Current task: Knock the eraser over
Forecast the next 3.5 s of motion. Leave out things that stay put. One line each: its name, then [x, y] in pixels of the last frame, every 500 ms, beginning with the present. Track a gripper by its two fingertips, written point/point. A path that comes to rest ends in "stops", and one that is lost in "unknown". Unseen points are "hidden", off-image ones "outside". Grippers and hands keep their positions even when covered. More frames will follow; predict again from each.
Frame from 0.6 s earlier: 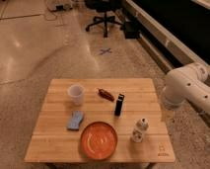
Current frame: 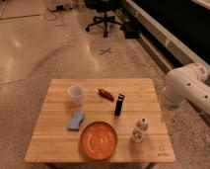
robot's right gripper: [161, 120]/[156, 100] [161, 120]/[156, 100] [161, 120]/[156, 100] [161, 120]/[156, 100] [160, 119]/[154, 99] [144, 117]/[135, 99] [133, 120]/[123, 103] [127, 116]/[116, 101]

